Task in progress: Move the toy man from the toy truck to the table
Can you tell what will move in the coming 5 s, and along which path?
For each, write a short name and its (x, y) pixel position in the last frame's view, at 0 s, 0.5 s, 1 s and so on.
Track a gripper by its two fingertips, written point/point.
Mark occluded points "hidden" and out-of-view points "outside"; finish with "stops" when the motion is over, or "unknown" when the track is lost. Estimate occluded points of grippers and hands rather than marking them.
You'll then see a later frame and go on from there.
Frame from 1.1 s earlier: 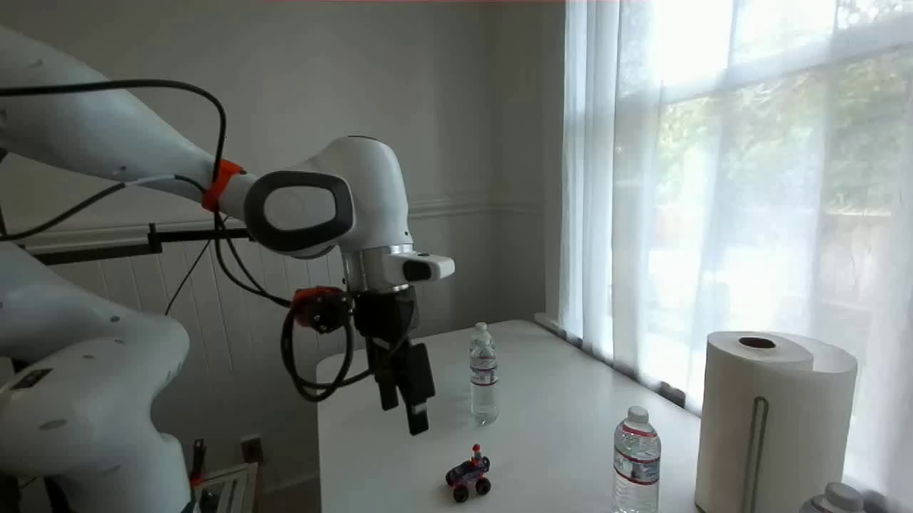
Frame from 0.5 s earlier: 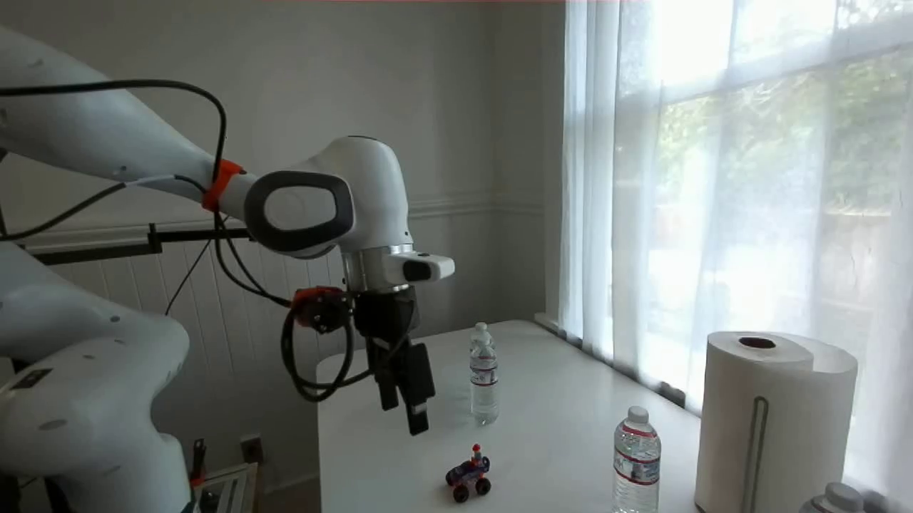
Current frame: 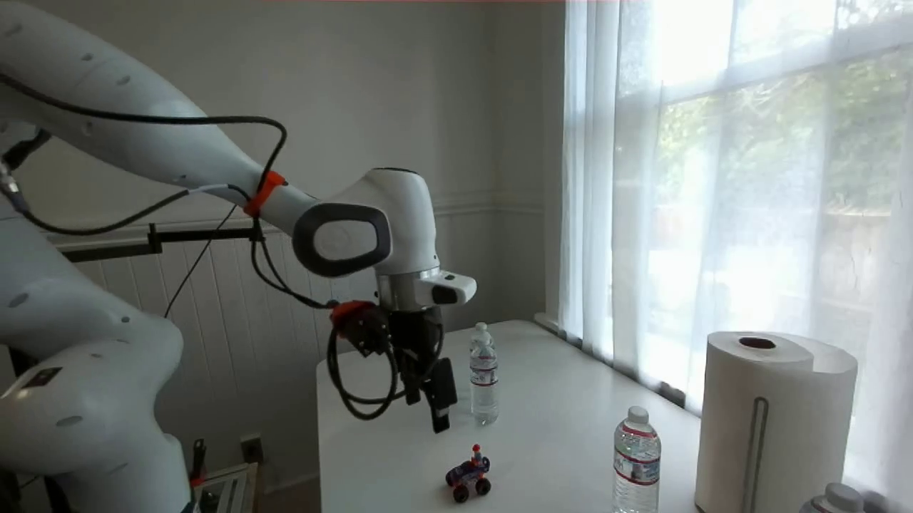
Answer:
small toy man with red hat: (476, 455) (476, 455) (476, 455) (476, 455) (476, 455) (476, 455) (476, 455) (476, 455) (472, 444) (460, 439) (453, 449)
gripper: (442, 429)/(416, 404) (468, 438)/(443, 412) (480, 448)/(454, 423) (485, 456)/(460, 432) (485, 455)/(471, 442) (485, 455)/(473, 443) (483, 455)/(474, 446) (482, 451)/(478, 447) (480, 443)/(476, 440) (464, 433)/(460, 430) (456, 446)/(452, 443)

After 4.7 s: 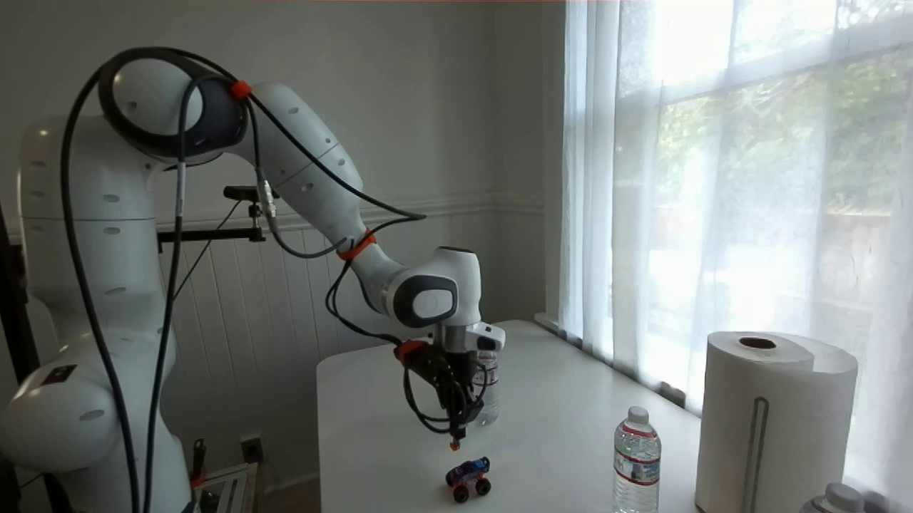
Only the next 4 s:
small toy man with red hat: (455, 440) (452, 454) (456, 459) stops
gripper: (460, 437)/(456, 434) (456, 450)/(453, 447) (459, 455)/(456, 452) (463, 458)/(459, 455) (468, 462)/(455, 450) (479, 447)/(456, 428) (484, 427)/(460, 410) (470, 408)/(445, 391) (457, 409)/(432, 390)

